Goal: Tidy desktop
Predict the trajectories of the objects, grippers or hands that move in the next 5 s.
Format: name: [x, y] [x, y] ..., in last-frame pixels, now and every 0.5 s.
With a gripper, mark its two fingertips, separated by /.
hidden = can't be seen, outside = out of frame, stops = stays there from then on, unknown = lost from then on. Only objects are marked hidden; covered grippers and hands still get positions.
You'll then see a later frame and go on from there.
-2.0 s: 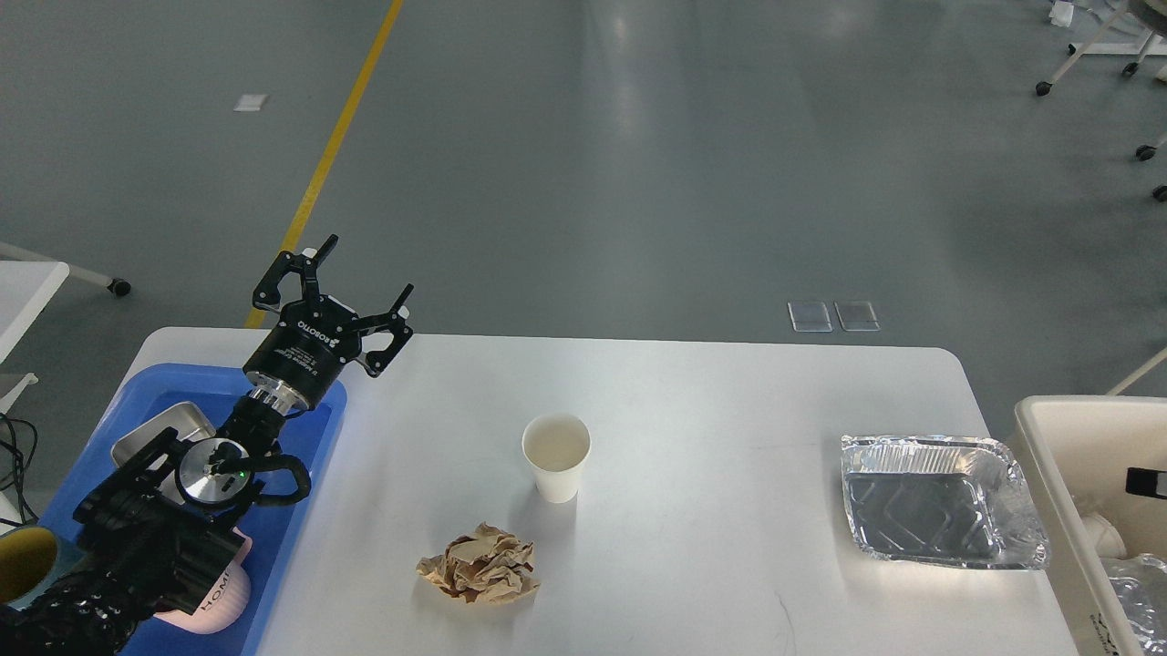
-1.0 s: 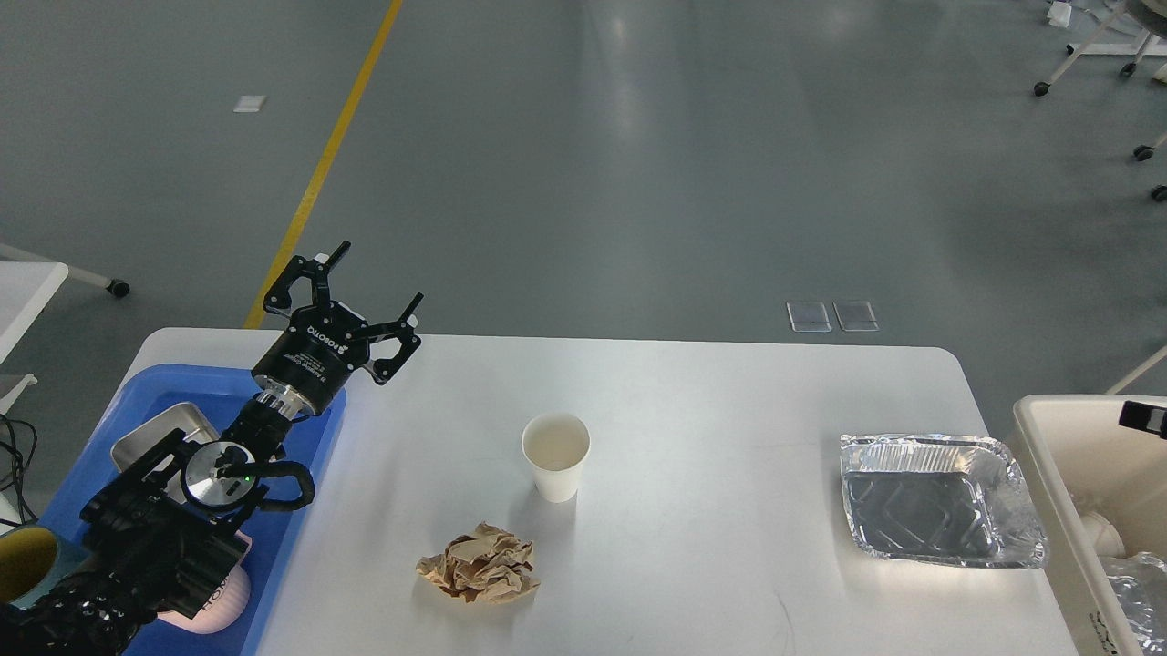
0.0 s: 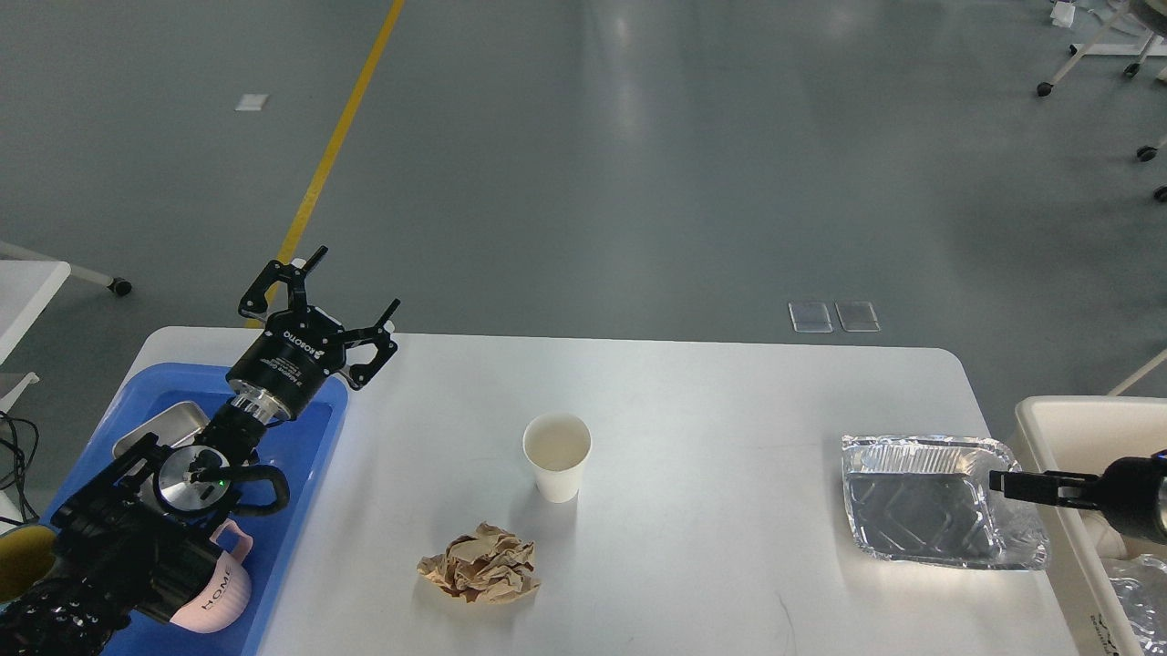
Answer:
aluminium foil tray: [941, 501] [941, 501] [941, 501] [939, 501] [926, 504] [932, 510] [888, 501] [808, 468] [748, 437] [716, 423] [707, 418]
robot's left gripper: [335, 250]/[399, 298] [334, 252]/[398, 299] [327, 251]/[391, 299] [322, 251]/[386, 299] [315, 262]/[379, 310] [315, 263]/[379, 310] [320, 253]/[383, 301] [333, 260]/[392, 310] [324, 279]/[367, 336] [290, 261]/[330, 322] [270, 263]/[307, 323]
robot's right gripper: [987, 476]/[1052, 479] [976, 490]/[1041, 492] [962, 495]/[1026, 496] [958, 499]/[1021, 500] [969, 518]/[974, 518] [984, 515]/[984, 515] [928, 501]/[928, 501] [842, 468]/[842, 468] [794, 436]/[794, 436] [759, 438]/[759, 438] [752, 434]/[752, 434]

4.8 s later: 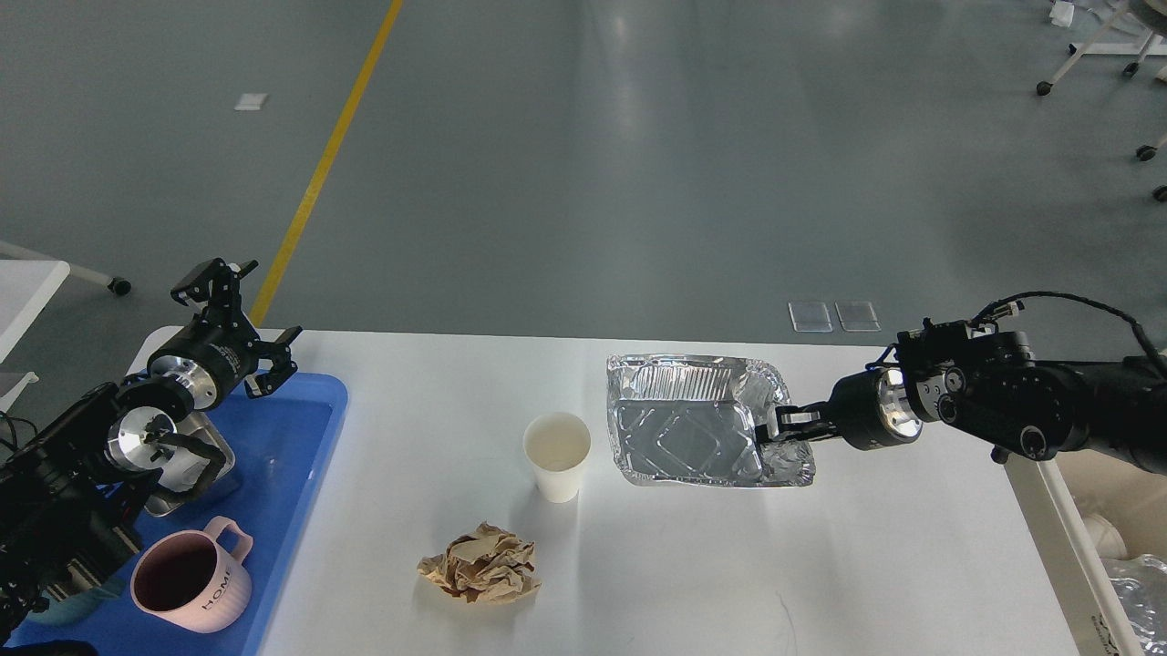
aluminium foil tray: [707, 421] [706, 412] [704, 401] [705, 395] [706, 391] [706, 391] [709, 393] stops
white paper cup: [556, 457] [556, 457] [556, 457] [556, 457] [556, 457] [556, 457] [556, 457] [556, 457] [556, 457] [519, 435] [489, 368]
robot's left gripper: [257, 267]/[296, 326] [343, 279]/[338, 341] [198, 366]/[152, 420] outside [14, 385]/outside [329, 355]/[263, 376] [495, 406]/[432, 417] [555, 431]/[492, 441] [557, 448]/[526, 452] [534, 446]/[534, 446] [457, 409]/[457, 409]
robot's right gripper: [752, 435]/[752, 435] [754, 428]/[754, 428] [748, 412]/[748, 412] [752, 409]/[752, 409] [750, 404]/[750, 404] [750, 404]/[750, 404] [753, 407]/[753, 407] [757, 407]/[757, 407] stops

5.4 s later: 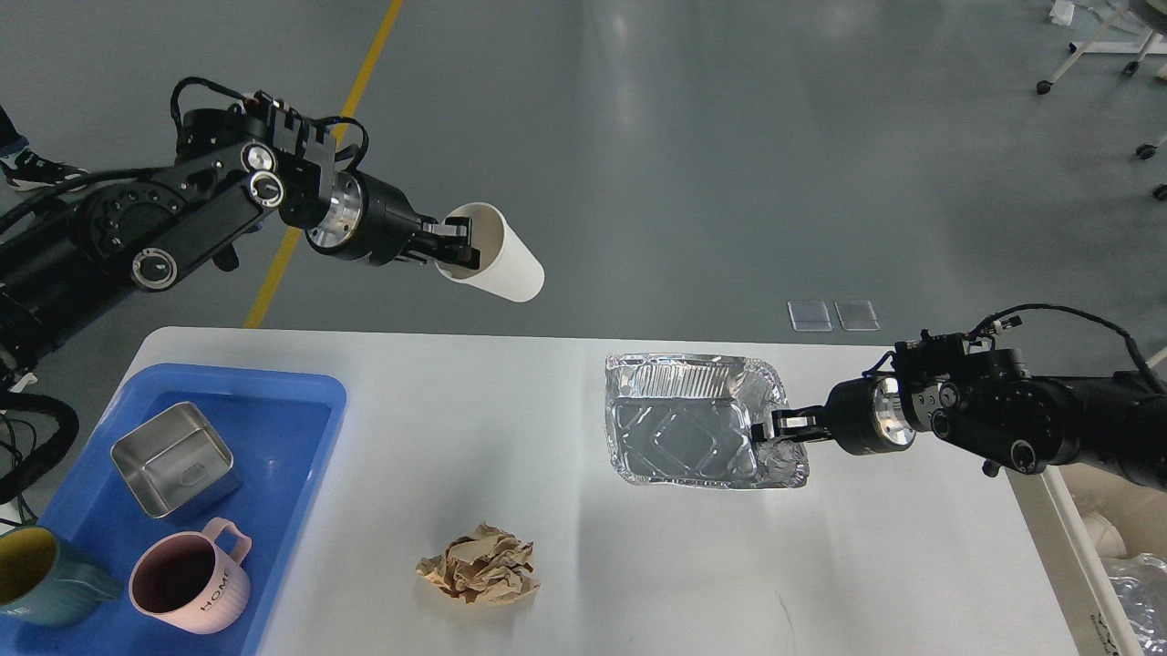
aluminium foil tray: [704, 421] [692, 433] [681, 437] [670, 442] [669, 441] [675, 437] [677, 433] [676, 419] [682, 413] [693, 403] [697, 390]
white paper cup: [490, 251] [586, 248] [657, 320] [679, 380] [682, 417] [685, 418] [684, 425] [681, 418] [686, 411] [696, 401] [700, 390]
robot's left gripper: [474, 258]/[474, 258] [562, 251]/[562, 251] [658, 311]/[658, 311] [666, 390]/[665, 390] [692, 392]/[634, 386] [726, 319]/[656, 330] [699, 185]/[635, 221] [607, 194]/[554, 234] [474, 196]/[429, 243] [300, 144]/[287, 210] [291, 238]/[285, 297]
robot's right gripper: [749, 433]/[749, 433] [738, 440]/[738, 440] [724, 451]/[724, 451] [715, 452]/[715, 452] [715, 452]/[715, 452] [723, 453]/[723, 453] [728, 444]/[728, 444] [719, 432]/[719, 432] [728, 422]/[728, 422] [746, 412]/[746, 412] [742, 406]/[742, 406]

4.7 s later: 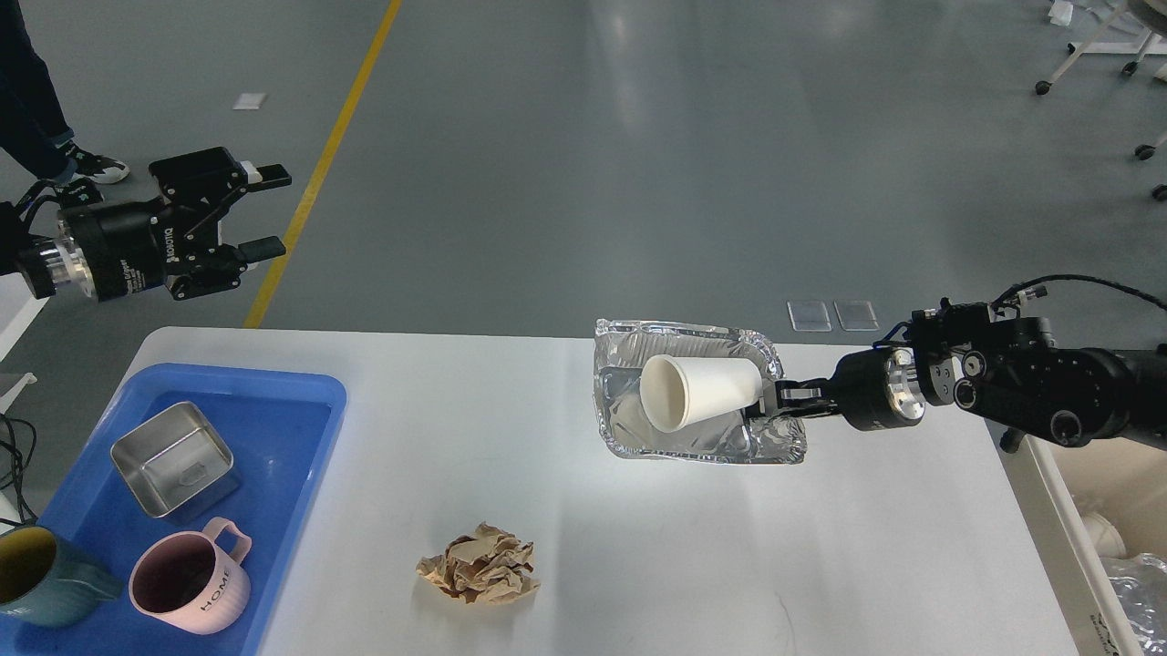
aluminium foil tray: [697, 392] [697, 390] [699, 390] [703, 391] [711, 393] [721, 402] [726, 406] [728, 406] [729, 405] [731, 403] [721, 396]
white paper cup: [700, 392] [701, 390] [703, 390] [706, 392] [715, 394] [724, 402] [730, 405] [731, 406] [733, 405] [735, 403] [725, 398]
crumpled brown paper: [480, 565] [480, 565] [480, 565] [480, 565] [480, 565] [480, 565] [479, 568] [478, 585] [474, 593] [371, 513] [245, 369]
robot's left gripper: [291, 173]/[284, 237] [309, 316]/[289, 366] [79, 436]/[28, 491] [6, 431]/outside [357, 414]/[300, 427] [462, 519]/[402, 518] [530, 539]/[469, 535] [516, 555]/[497, 550] [503, 556]/[503, 556] [435, 485]/[435, 485] [259, 328]/[259, 328]
robot's right gripper: [741, 409]/[741, 409] [742, 407]/[742, 407] [745, 407]/[745, 407] [744, 408]/[744, 408] [753, 412]/[753, 412] [768, 423]/[768, 423] [770, 424]/[770, 424] [770, 425]/[770, 425] [772, 424]/[772, 424] [776, 422]/[776, 422] [765, 415]/[765, 415]

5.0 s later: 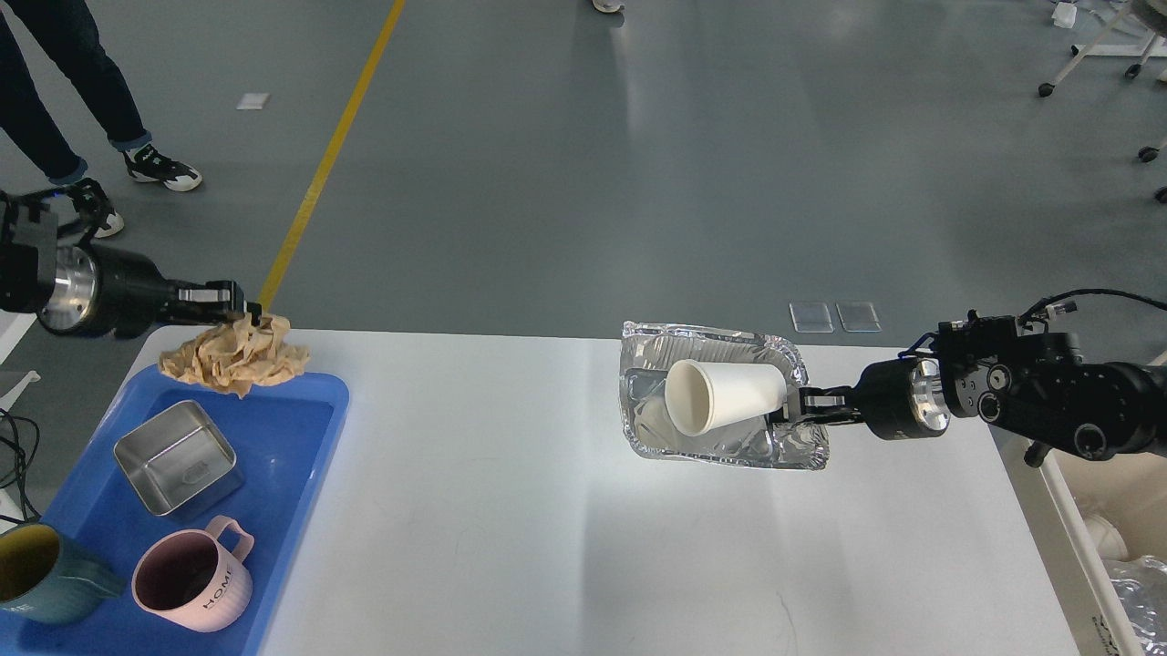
aluminium foil tray: [720, 395] [714, 400] [706, 394] [707, 385] [706, 381] [709, 378] [793, 320] [934, 289] [1048, 321] [1106, 347] [1152, 386]
white paper cup: [724, 397] [718, 402] [710, 396] [714, 397] [718, 391] [727, 387] [814, 335] [954, 313] [1066, 345] [1121, 374] [1159, 424]
crumpled brown paper: [233, 355] [421, 179] [624, 247] [635, 336] [641, 364] [652, 360] [750, 287] [903, 241] [1016, 268] [1083, 291] [1151, 352]
robot's left gripper: [258, 301]/[258, 301] [451, 94]/[451, 94] [665, 197]/[665, 197] [677, 305]/[677, 305] [706, 337]/[639, 308] [734, 287]/[664, 298] outside/[620, 74] [443, 139]/[496, 200] [379, 179]/[438, 231] [368, 202]/[430, 250] [373, 229]/[430, 278]
robot's right gripper: [764, 413]/[764, 413] [760, 417]/[760, 417] [750, 409]/[750, 409] [756, 397]/[756, 397] [756, 393]/[756, 393] [758, 392]/[758, 392] [798, 356]/[798, 356] [962, 338]/[962, 338] [1086, 368]/[1086, 368] [1134, 394]/[1134, 394] outside

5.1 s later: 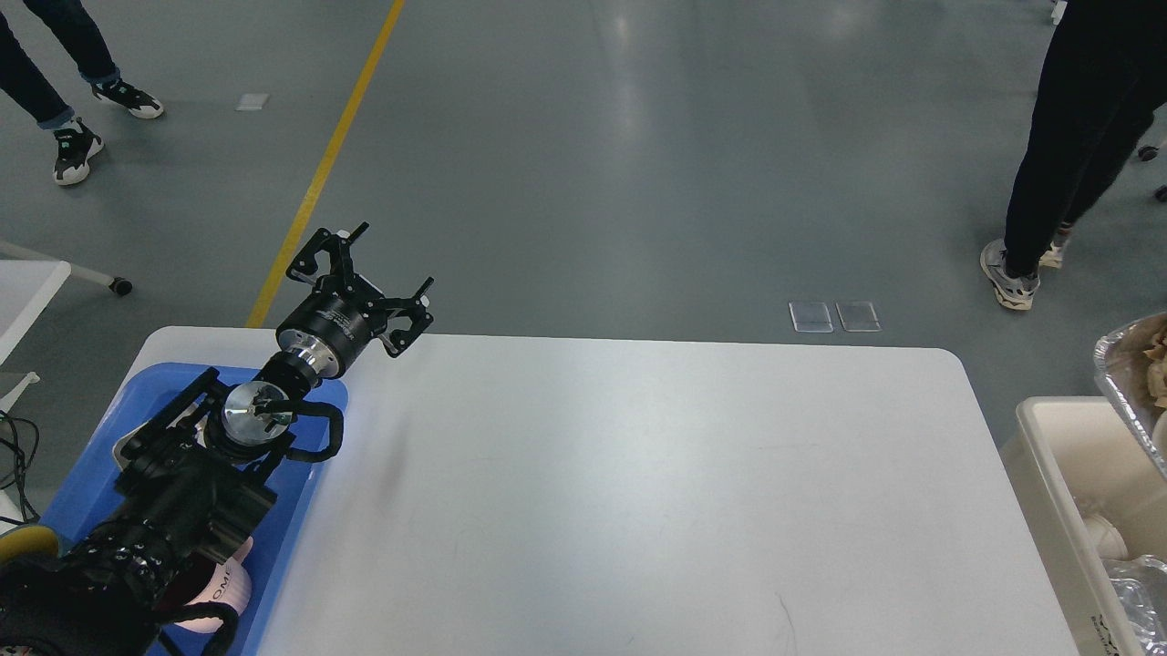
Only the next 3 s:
aluminium foil tray: [1160, 394] [1163, 424] hidden [1149, 599] [1147, 603] [1151, 607] hidden
crumpled brown paper: [1163, 364] hidden hidden [1145, 606] [1157, 639] [1158, 643] hidden
robot's left gripper: [373, 229]/[430, 278] [375, 234]/[427, 287] [376, 234]/[428, 288] [376, 232]/[427, 286] [346, 208]/[399, 264] [318, 191]/[374, 247] [301, 224]/[363, 271]
robot's right gripper: outside outside outside outside outside [837, 54]/[822, 124] [717, 174]/[683, 232]

